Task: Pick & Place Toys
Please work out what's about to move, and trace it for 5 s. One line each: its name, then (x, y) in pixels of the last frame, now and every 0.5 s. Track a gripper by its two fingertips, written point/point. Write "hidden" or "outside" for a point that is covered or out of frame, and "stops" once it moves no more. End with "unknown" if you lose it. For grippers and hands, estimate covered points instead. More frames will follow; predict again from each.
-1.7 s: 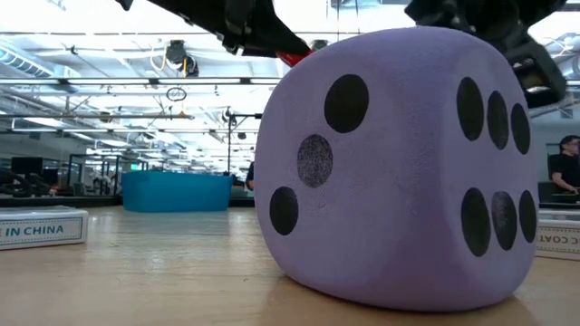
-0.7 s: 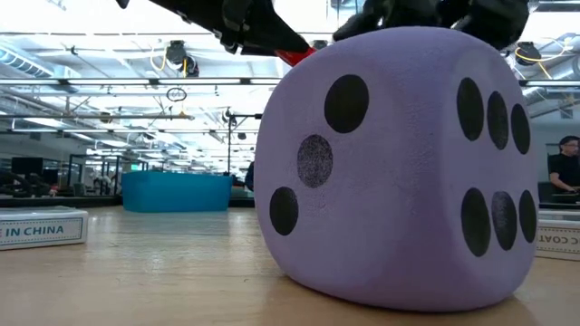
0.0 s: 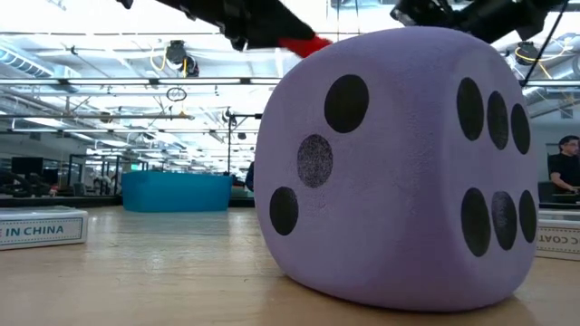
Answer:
small red toy: (310, 48) (318, 46) (326, 45) (328, 44) (328, 44) hidden hidden hidden hidden hidden hidden
robot's left gripper: (307, 41)/(312, 34) (321, 35)/(326, 26) (325, 41)/(330, 32) (325, 41)/(330, 31) (318, 37)/(329, 13) (311, 49)/(322, 27) (310, 53)/(321, 31) (309, 55)/(320, 33) (311, 73)/(292, 32) (308, 202)/(272, 190) (334, 172)/(299, 159)
robot's right gripper: (362, 107)/(361, 106) (360, 57)/(349, 68) (338, 60)/(328, 71) (337, 58)/(332, 63) (343, 71)/(340, 74) (394, 128)/(400, 126) (444, 165)/(453, 163) (411, 149)/(419, 149) (381, 95)/(380, 100) (373, 86)/(370, 92) (369, 97)/(363, 104)

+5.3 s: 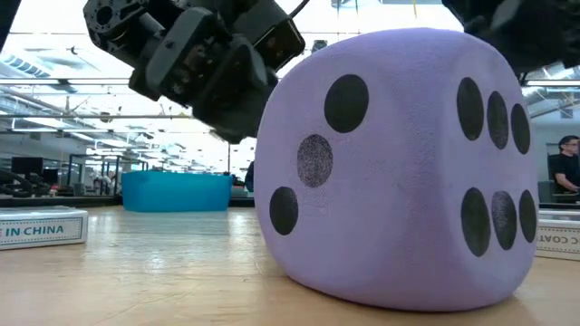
large purple foam die: (397, 168) (397, 168) (397, 168) (402, 168) (408, 168) stops
robot's left gripper: (343, 162)/(319, 140) (339, 84)/(332, 43) (309, 10)/outside (308, 21)/outside (306, 28)/outside (305, 31)/outside (304, 34)/outside (303, 37)/outside (303, 37)/outside (302, 38)/outside (301, 42)/(310, 1)
robot's right gripper: (434, 87)/(395, 108) (424, 143)/(380, 158) (415, 228)/(376, 222) (391, 236)/(368, 225) (398, 237)/(385, 233) (394, 193)/(390, 193) (404, 228)/(377, 219) (393, 246)/(383, 237) (380, 233)/(368, 223) (384, 255)/(364, 246) (404, 226)/(375, 218)

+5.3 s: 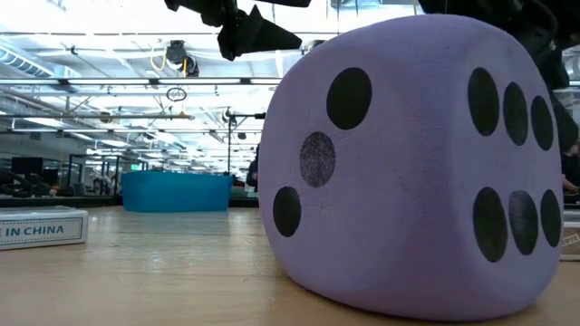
robot's left gripper: (301, 42)/(310, 1) (301, 42)/(309, 1) (300, 43)/(309, 2) (300, 43)/(309, 2) (300, 43)/(309, 2) (300, 43)/(309, 2) (300, 44)/(309, 2) (300, 44)/(309, 2) (300, 45)/(309, 2) (297, 51)/(303, 4) (299, 139)/(294, 117)
robot's right gripper: (381, 219)/(358, 213) (389, 249)/(369, 238) (392, 218)/(374, 214) (375, 250)/(360, 241) (370, 251)/(364, 246) (369, 206)/(364, 205) (406, 142)/(402, 143) (424, 145)/(428, 144) (432, 170)/(440, 169) (421, 161)/(433, 161) (403, 124)/(407, 128)

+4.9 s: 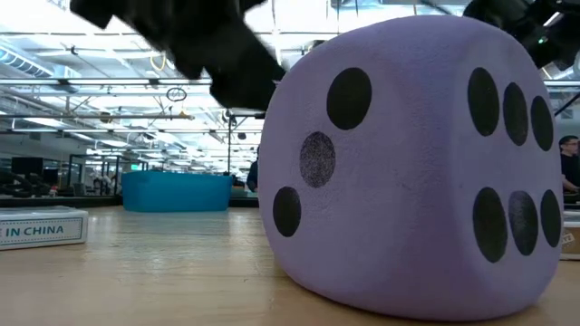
robot's left gripper: (297, 109)/(291, 75) (320, 208)/(320, 209) (349, 228)/(354, 237) (361, 210)/(369, 210) (359, 214)/(368, 212) (358, 211)/(371, 209) (358, 212)/(371, 208) (360, 199)/(375, 188) (353, 59)/(367, 17) (332, 50)/(346, 7) (327, 66)/(340, 28)
robot's right gripper: (406, 132)/(411, 135) (401, 96)/(402, 103) (402, 89)/(401, 96) (422, 77)/(410, 96) (457, 140)/(422, 151) (457, 206)/(405, 200) (446, 239)/(409, 231) (436, 211)/(424, 210) (486, 129)/(474, 133) (457, 109)/(460, 109) (449, 159)/(454, 158)

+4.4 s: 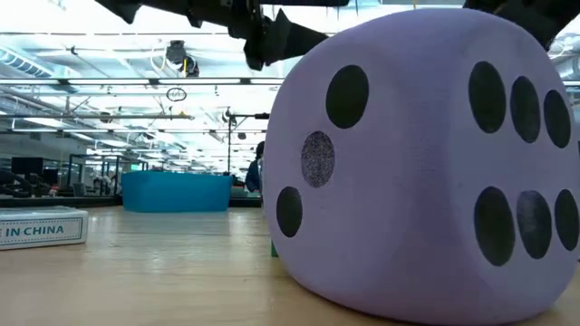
robot's left gripper: (335, 40)/outside (327, 66)/(340, 27) (327, 66)/(340, 27) (325, 71)/(338, 34) (314, 93)/(328, 60) (313, 95)/(327, 63) stops
robot's right gripper: (457, 107)/(457, 107) (451, 151)/(456, 149) (454, 162)/(463, 159) (429, 157)/(442, 156) (400, 156)/(401, 158) (394, 186)/(394, 186) (389, 183)/(389, 183) (397, 188)/(397, 188) (401, 171)/(401, 171) (399, 97)/(391, 106) outside/(427, 33)

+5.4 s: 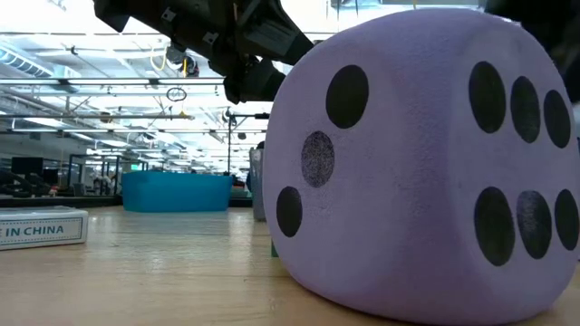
robot's right gripper: (526, 128)/(477, 134) outside/(567, 218) outside/(566, 222) outside (545, 233)/(518, 219) (548, 225)/(506, 213) (559, 234)/(510, 222) (545, 234)/(499, 223) (507, 203)/(471, 202) (518, 222)/(482, 215) (553, 237)/(499, 229)

